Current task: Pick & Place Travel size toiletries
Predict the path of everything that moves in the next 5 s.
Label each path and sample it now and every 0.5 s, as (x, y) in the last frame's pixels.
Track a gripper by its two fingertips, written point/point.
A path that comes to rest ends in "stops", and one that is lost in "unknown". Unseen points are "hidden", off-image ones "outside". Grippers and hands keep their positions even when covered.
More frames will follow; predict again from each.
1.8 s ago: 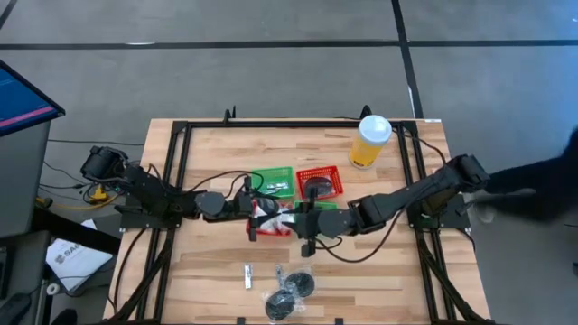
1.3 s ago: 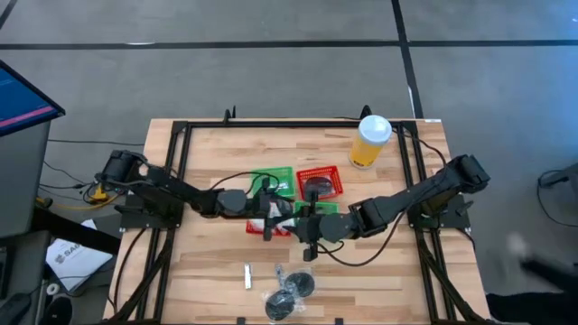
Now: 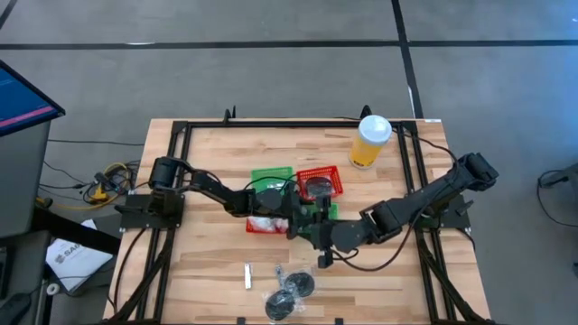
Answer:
robot's left gripper: (314, 204)/(316, 220) (310, 204)/(311, 221) (299, 208)/(298, 227) (298, 215)/(296, 234) (296, 220)/(294, 239) stops
robot's right gripper: (297, 233)/(297, 225) (302, 240)/(301, 232) (314, 258)/(313, 250) (317, 270)/(317, 263) (314, 267)/(315, 261) (312, 274)/(313, 267) (312, 273)/(313, 267) (309, 277)/(310, 270) (310, 277)/(311, 270) (308, 279)/(308, 273) (304, 278)/(304, 277)

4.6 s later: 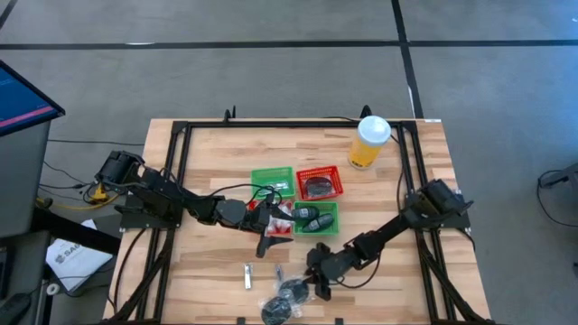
black round compact in plastic wrap: (294, 292) (294, 291) (296, 282) (301, 261) (309, 234) (316, 211) (319, 190) (321, 185) (321, 180) (324, 173) (322, 175)
robot's left gripper: (296, 221)/(293, 240) (296, 221)/(293, 240) (296, 221)/(293, 240) (296, 221)/(293, 240) (296, 221)/(293, 240) (296, 221)/(293, 240) (296, 221)/(293, 240) (295, 221)/(293, 240) (296, 214)/(295, 232) (297, 198)/(298, 215) (297, 197)/(298, 214)
robot's right gripper: (305, 281)/(305, 275) (304, 277)/(304, 277) (305, 271)/(305, 271) (312, 252)/(312, 252) (320, 235)/(320, 235) (330, 211)/(330, 211) (330, 190)/(330, 190) (334, 179)/(334, 179) (335, 173)/(335, 173) (335, 167)/(335, 167) (332, 172)/(332, 172)

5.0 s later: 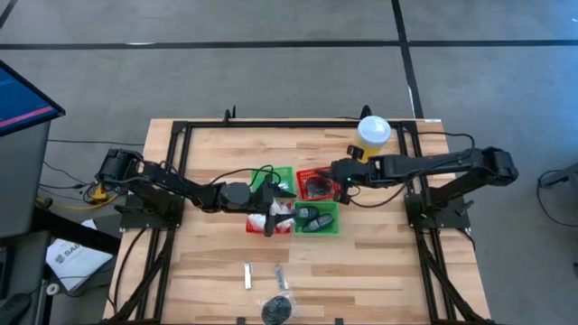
black round compact in plastic wrap: (322, 175) (317, 184) stops
robot's left gripper: (297, 197)/(298, 214) (296, 197)/(297, 215) (296, 197)/(297, 215) (294, 207)/(294, 225) (284, 244)/(278, 261) (272, 262)/(265, 280) (260, 265)/(254, 279) (261, 272)/(253, 285) (254, 272)/(245, 283) stops
robot's right gripper: (332, 172)/(332, 172) (328, 174)/(328, 174) (324, 181)/(326, 171) (322, 191)/(325, 177) (324, 213)/(325, 199) (324, 216)/(325, 203) stops

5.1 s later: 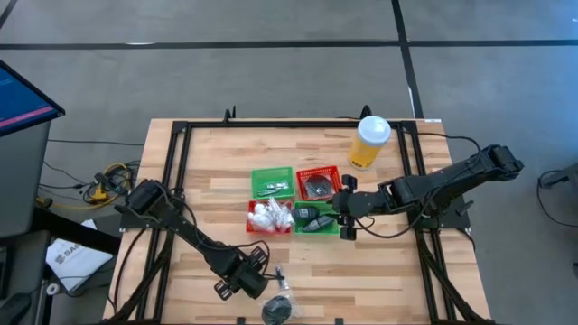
silver nail clipper: hidden hidden hidden hidden (261, 262) (267, 219) (271, 195) (274, 175) (273, 174) (271, 178) (272, 180)
robot's left gripper: (253, 274)/(243, 283) (252, 275)/(247, 280) (250, 277)/(248, 279) (252, 276)/(250, 279) (260, 258)/(259, 261) (268, 220)/(268, 224) (273, 188)/(273, 191) (272, 169)/(273, 172) (272, 170)/(273, 173) (270, 176)/(270, 179) (269, 177)/(269, 180)

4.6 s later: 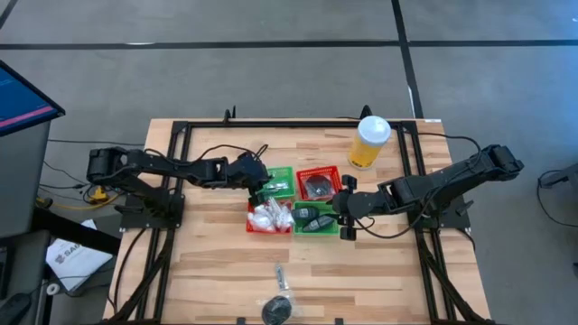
silver nail clipper: (270, 179) (272, 181) (275, 183) (277, 183) (280, 184) stops
robot's left gripper: (268, 177)/(269, 180) (269, 177)/(270, 180) (269, 175)/(271, 181) (269, 173)/(272, 183) (272, 178)/(273, 188) (270, 214)/(268, 224) (267, 234)/(263, 245) (269, 250)/(265, 260) (276, 260)/(271, 270) (278, 266)/(273, 275) (282, 267)/(275, 275)

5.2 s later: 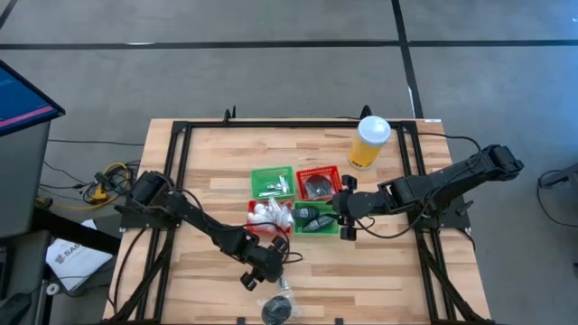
nail clipper in plastic wrap: (280, 277) (280, 277) (281, 281) (285, 285) (286, 283) (287, 272) (289, 255) (283, 230) (280, 202) (275, 185) (273, 181)
robot's left gripper: (281, 268)/(275, 275) (281, 268)/(274, 275) (280, 272)/(275, 277) (282, 277)/(277, 282) (280, 279)/(279, 280) (282, 268)/(280, 270) (283, 251)/(282, 253) (275, 225)/(275, 228) (272, 198)/(271, 201) (264, 182)/(264, 185) (260, 180)/(261, 183)

